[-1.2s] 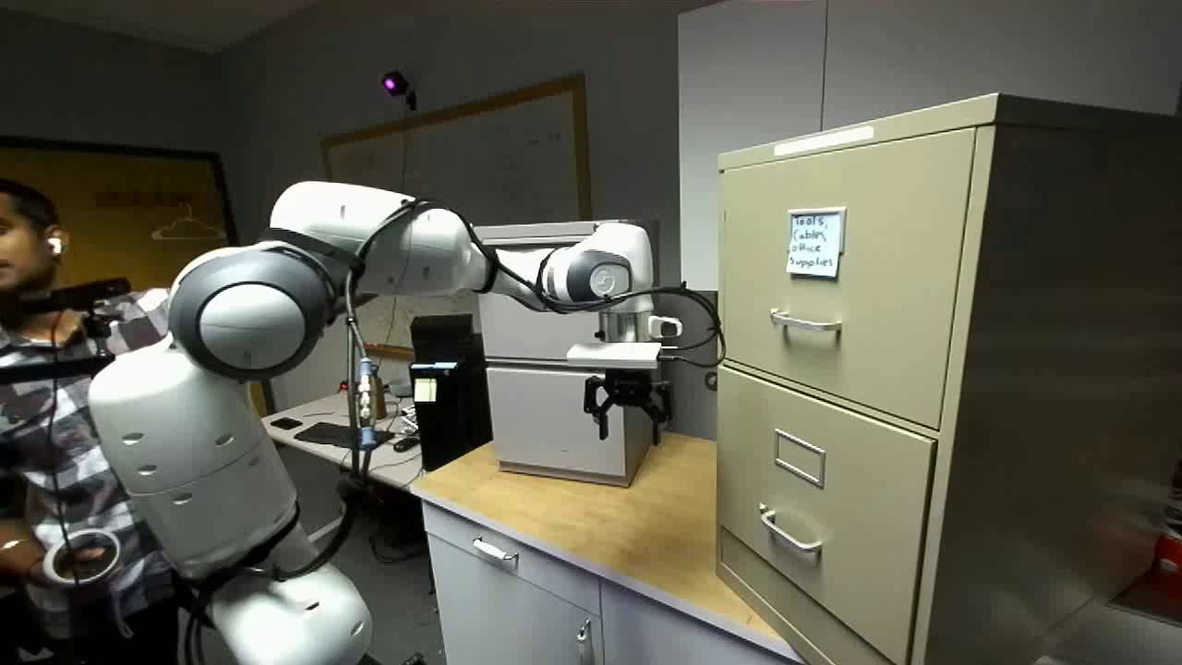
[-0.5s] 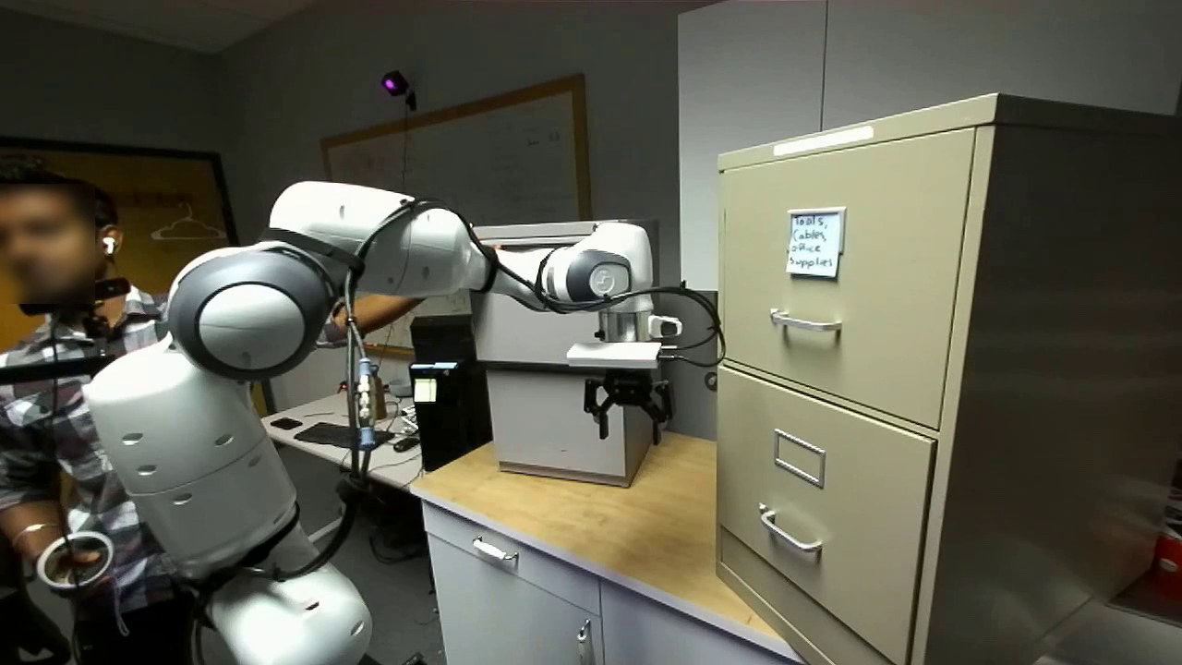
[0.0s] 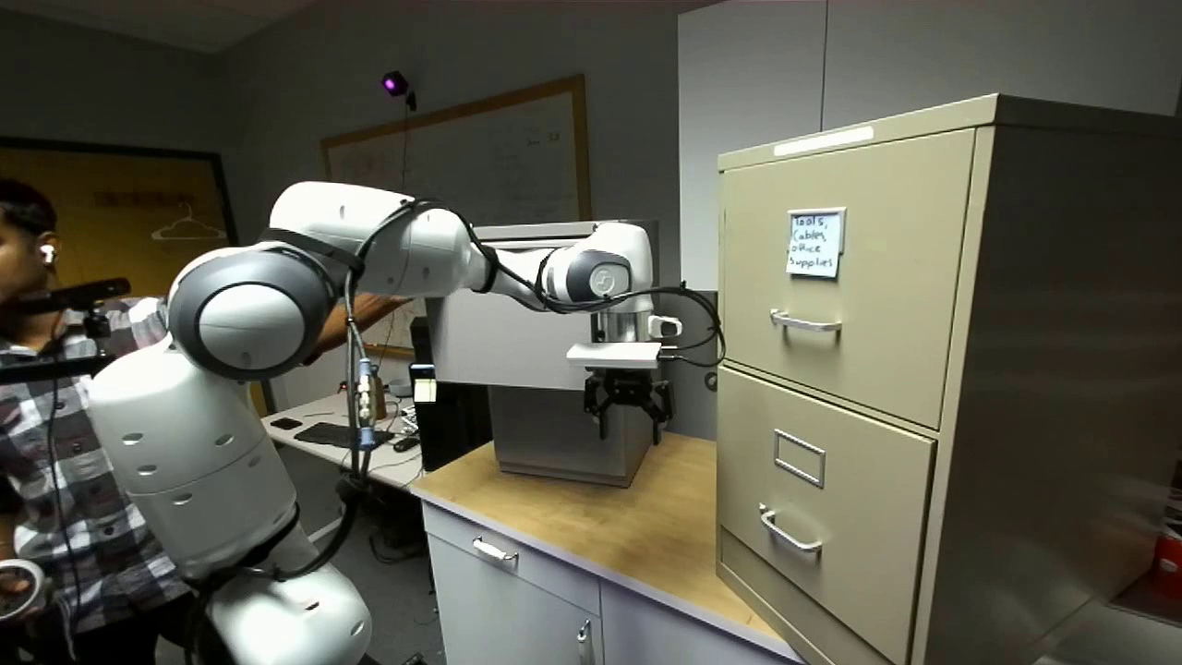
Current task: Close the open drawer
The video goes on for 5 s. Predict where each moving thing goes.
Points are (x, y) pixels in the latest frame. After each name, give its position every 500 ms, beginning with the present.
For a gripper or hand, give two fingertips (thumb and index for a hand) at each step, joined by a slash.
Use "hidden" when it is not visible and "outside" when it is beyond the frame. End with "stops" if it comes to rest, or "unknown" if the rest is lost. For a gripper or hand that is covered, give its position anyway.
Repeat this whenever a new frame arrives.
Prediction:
light gray cabinet drawer: (519, 318) (501, 326) stops
human hand on the right: (447, 275)/(465, 255) (417, 281)/(437, 261) (403, 283)/(423, 262) outside outside outside outside outside outside outside outside

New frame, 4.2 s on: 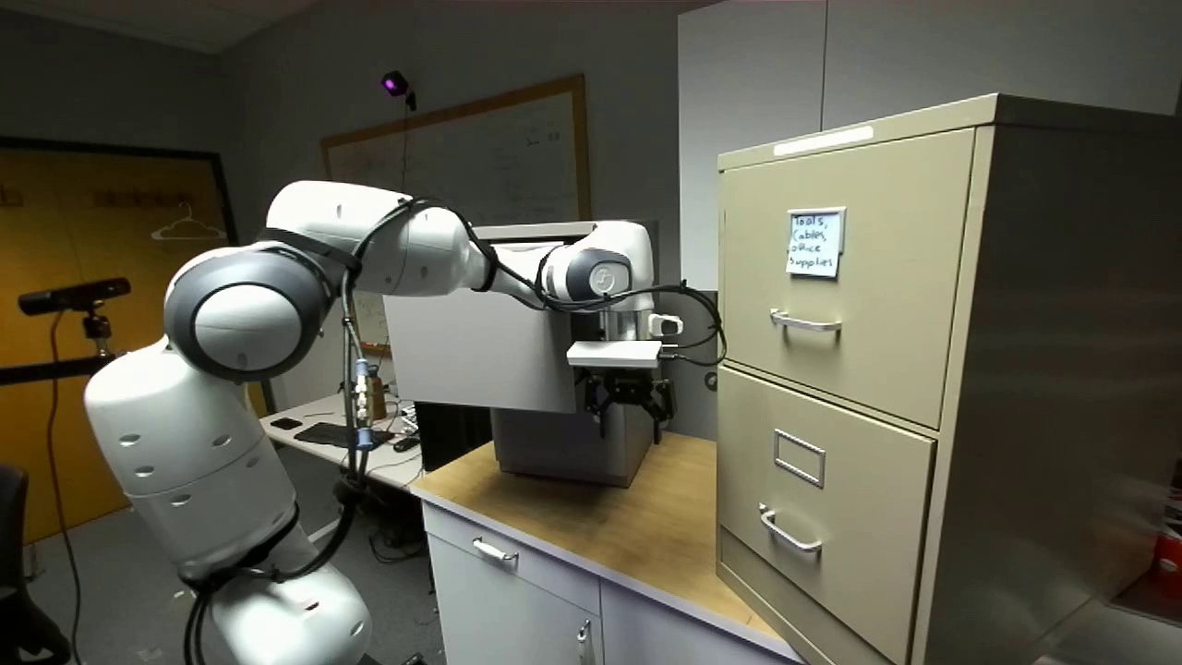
light gray cabinet drawer: (497, 329) (497, 329) (497, 329) (497, 329) (497, 329) (497, 329) (497, 329) (500, 328) (510, 322) (524, 315) (535, 310)
gripper: (656, 441)/(607, 436) (657, 442)/(607, 437) (663, 447)/(613, 440) (643, 465)/(616, 460) (611, 447)/(610, 447) (566, 385)/(564, 385) (536, 349)/(536, 349) (536, 341)/(536, 341) (550, 333)/(550, 333) (571, 320)/(571, 320) (590, 315)/(590, 315)

